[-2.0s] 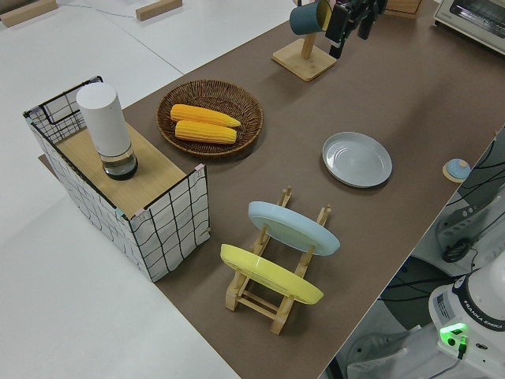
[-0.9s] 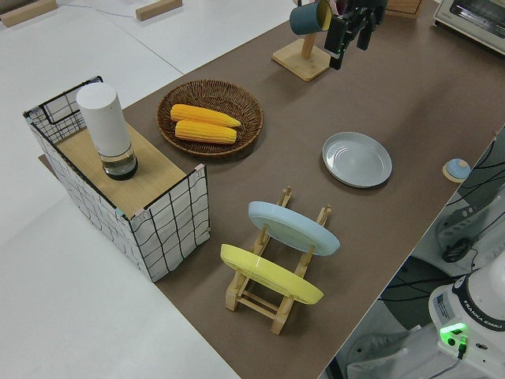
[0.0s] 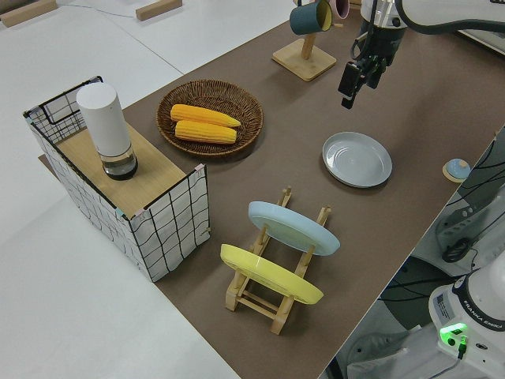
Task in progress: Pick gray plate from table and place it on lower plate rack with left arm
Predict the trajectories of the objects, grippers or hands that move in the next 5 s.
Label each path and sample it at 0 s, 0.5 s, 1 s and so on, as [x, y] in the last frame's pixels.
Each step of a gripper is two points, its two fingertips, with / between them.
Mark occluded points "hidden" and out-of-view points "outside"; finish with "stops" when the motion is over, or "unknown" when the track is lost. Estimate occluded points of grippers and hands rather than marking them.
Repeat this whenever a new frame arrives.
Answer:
gray plate: [357, 159] [357, 159] [357, 159] [357, 159] [357, 159] [357, 159] [357, 158] [356, 148] [354, 137] [356, 122] [368, 97]
black robot gripper: [346, 107]/[372, 87] [341, 132]/[365, 111] [336, 157]/[359, 135] [331, 176]/[354, 155] [327, 184]/[350, 162] [328, 184]/[347, 165] [332, 180]/[338, 172] [333, 166]/[338, 159] [334, 152]/[339, 145] [338, 133]/[342, 128] [347, 107]/[352, 101]

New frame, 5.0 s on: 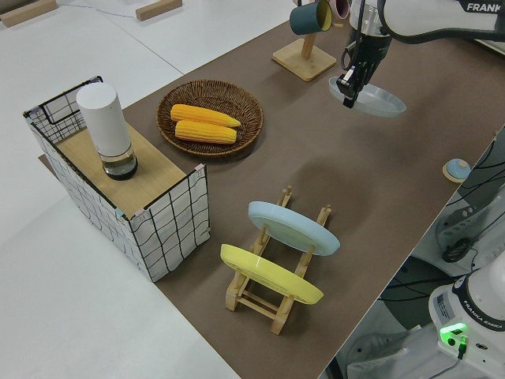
gray plate: [368, 97] [360, 109] [350, 124] [337, 142] [324, 161] [316, 176] [315, 185] [315, 187] [314, 189] [312, 191] [311, 193]
black robot gripper: [347, 107]/[352, 101] [340, 111]/[345, 106] [332, 119]/[336, 115] [323, 133]/[327, 129] [314, 146]/[318, 143] [308, 159]/[312, 156] [306, 168]/[311, 165] [307, 170]/[312, 166] [306, 160]/[315, 159] [305, 150]/[318, 151] [304, 137]/[322, 140]

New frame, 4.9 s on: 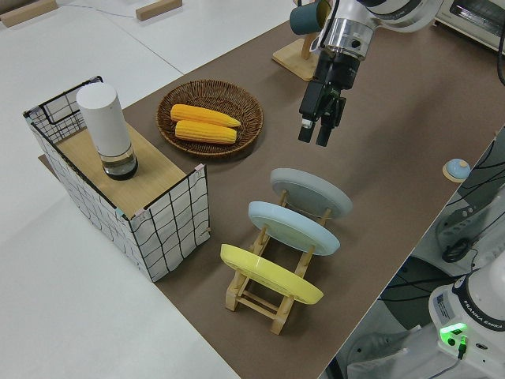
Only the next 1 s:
black robot gripper: [304, 141]/[321, 144] [306, 115]/[330, 112] [309, 89]/[338, 79]

